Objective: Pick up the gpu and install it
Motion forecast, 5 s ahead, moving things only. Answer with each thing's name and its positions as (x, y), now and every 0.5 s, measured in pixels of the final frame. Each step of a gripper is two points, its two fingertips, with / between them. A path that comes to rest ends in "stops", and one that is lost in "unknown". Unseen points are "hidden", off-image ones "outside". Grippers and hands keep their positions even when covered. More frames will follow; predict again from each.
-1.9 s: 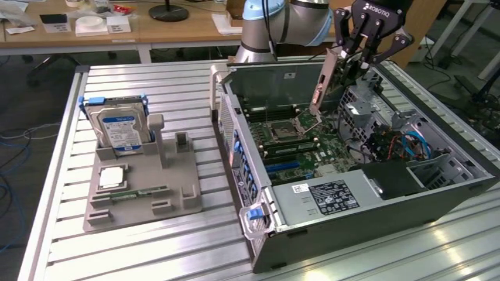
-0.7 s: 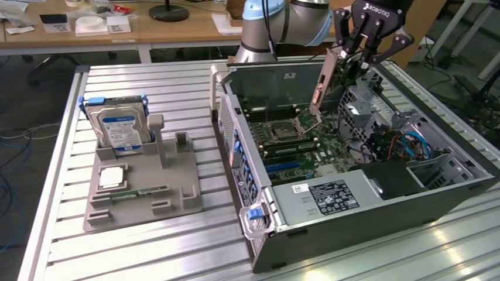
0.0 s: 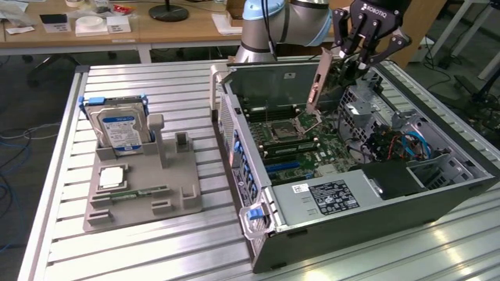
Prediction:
graphics card with metal bracket: (336, 75) (336, 75) (336, 75) (336, 74) (335, 74) (335, 76) (336, 80) (334, 84) (331, 89) (326, 93) (318, 97)
gripper: (343, 72)/(351, 77) (342, 73)/(350, 78) (342, 73)/(349, 78) (342, 73)/(348, 79) (341, 73)/(347, 79) (340, 75)/(345, 81) (341, 82)/(346, 88) (339, 86)/(344, 92) (335, 90)/(340, 96) (332, 94)/(336, 100) (326, 98)/(330, 105)

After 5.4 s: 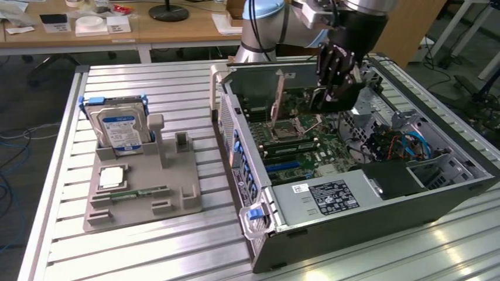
graphics card with metal bracket: (312, 101) (308, 105) (303, 110) (300, 115) (297, 119) (295, 123) (293, 127) (293, 130) (292, 134) (290, 137) (289, 140)
gripper: (320, 101)/(323, 108) (317, 105)/(321, 112) (311, 110)/(315, 116) (310, 115)/(313, 121) (306, 119)/(310, 126) (304, 123)/(307, 129) (301, 126)/(304, 133) (300, 130)/(304, 137) (300, 134)/(303, 141) (298, 137)/(301, 144) (296, 140)/(299, 147)

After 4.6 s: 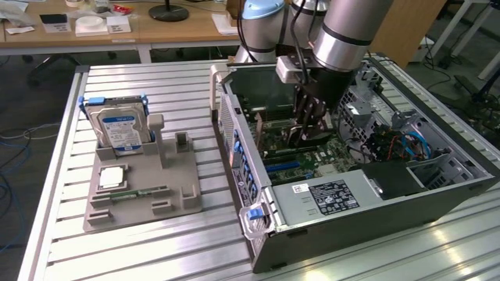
graphics card with metal bracket: (290, 138) (288, 140) (287, 144) (286, 147) (285, 150) (284, 151) (283, 151) (282, 153) (281, 154) stops
gripper: (297, 138)/(300, 144) (296, 141)/(299, 147) (295, 144)/(298, 150) (294, 147)/(297, 154) (292, 149)/(296, 156) (292, 150)/(295, 156) (290, 151)/(293, 157) (289, 153)/(292, 159) (288, 153)/(291, 160) (286, 155)/(289, 161) (285, 157)/(288, 163)

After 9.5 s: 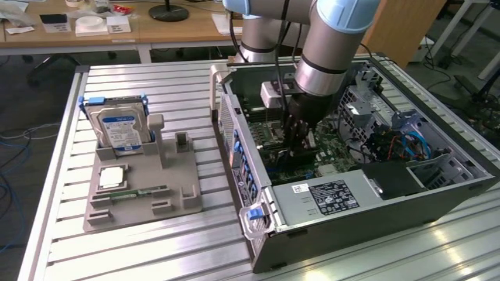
gripper: (285, 151)/(289, 160) (287, 148)/(291, 157) (289, 144)/(293, 153) (289, 144)/(293, 152) (291, 146)/(292, 146) (290, 147)/(290, 147) (289, 147)/(289, 147) (289, 146)/(289, 147) (289, 146)/(289, 147) (286, 147)/(286, 147) (280, 148)/(280, 148)

